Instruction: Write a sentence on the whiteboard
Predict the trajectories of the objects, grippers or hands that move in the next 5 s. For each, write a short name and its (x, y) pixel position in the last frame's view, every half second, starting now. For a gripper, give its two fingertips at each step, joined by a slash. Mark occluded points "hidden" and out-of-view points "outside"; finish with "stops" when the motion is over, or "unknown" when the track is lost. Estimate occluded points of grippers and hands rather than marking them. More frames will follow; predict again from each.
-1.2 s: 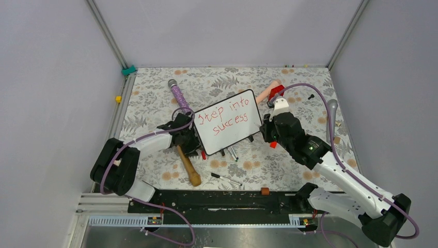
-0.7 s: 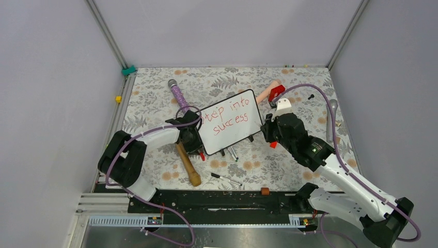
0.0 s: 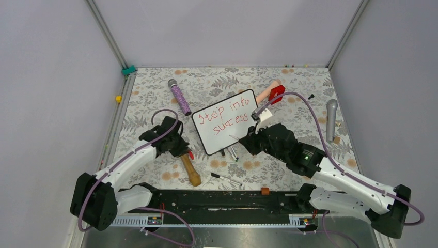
red marker cap: (191, 155) (196, 152) (200, 149) (201, 148) (201, 148) (201, 148) (201, 148) (201, 146) (200, 139) (200, 134) (202, 129)
white marker with red tip: (244, 142) (226, 155) (223, 157) (224, 158) (225, 159) (224, 159) (222, 158) (220, 155) (219, 149) (217, 144) (217, 139)
robot's left gripper: (188, 151)/(189, 150) (193, 149)/(193, 149) (197, 146)/(197, 145) (197, 146)/(197, 145) (196, 145)/(197, 145) (197, 145)/(197, 145) (197, 145)/(197, 145) (197, 144)/(197, 143) (197, 137)/(197, 136) (197, 130)/(197, 129) (199, 131)/(199, 130)
robot's right gripper: (240, 139)/(241, 139) (216, 152)/(217, 151) (215, 155)/(216, 154) (216, 157)/(217, 156) (217, 157)/(218, 156) (216, 156)/(217, 155) (215, 156)/(216, 155) (213, 153)/(214, 152) (210, 145)/(211, 144) (206, 137)/(207, 136) (208, 135)/(209, 135)

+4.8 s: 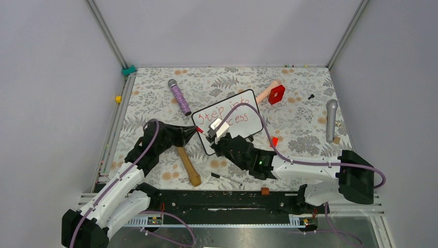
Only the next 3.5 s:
red marker cap: (200, 130) (206, 127) (227, 153) (243, 153) (241, 159) stops
white marker with red tip: (216, 140) (220, 134) (242, 154) (258, 155) (248, 170) stops
robot's left gripper: (198, 130)/(198, 129) (202, 142)/(204, 132) (189, 145)/(197, 135) (177, 139)/(191, 132) (167, 133)/(184, 129) (159, 126)/(179, 125) (150, 126)/(170, 125) (146, 121)/(166, 119)
robot's right gripper: (207, 135)/(208, 135) (214, 132)/(215, 132) (236, 153)/(237, 152) (250, 155)/(251, 155) (250, 147)/(263, 147) (276, 128)/(292, 128) (284, 132)/(303, 131) (286, 123)/(305, 124)

